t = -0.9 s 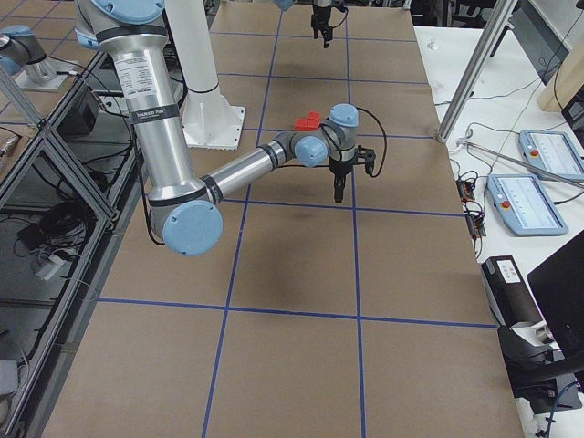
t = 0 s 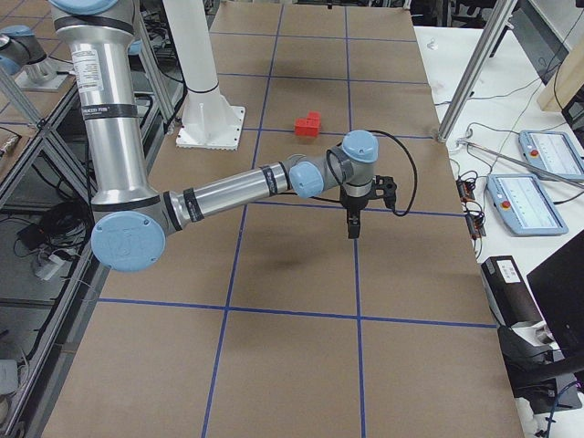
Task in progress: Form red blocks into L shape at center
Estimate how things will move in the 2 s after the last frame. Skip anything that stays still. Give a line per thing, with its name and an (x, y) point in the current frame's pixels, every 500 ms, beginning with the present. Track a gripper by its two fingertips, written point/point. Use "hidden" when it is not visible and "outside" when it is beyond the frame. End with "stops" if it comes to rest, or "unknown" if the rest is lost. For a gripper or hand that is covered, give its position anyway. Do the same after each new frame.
robot's right gripper: (350, 213)/(352, 237) (349, 222)/(352, 248) (345, 230)/(349, 257) stops

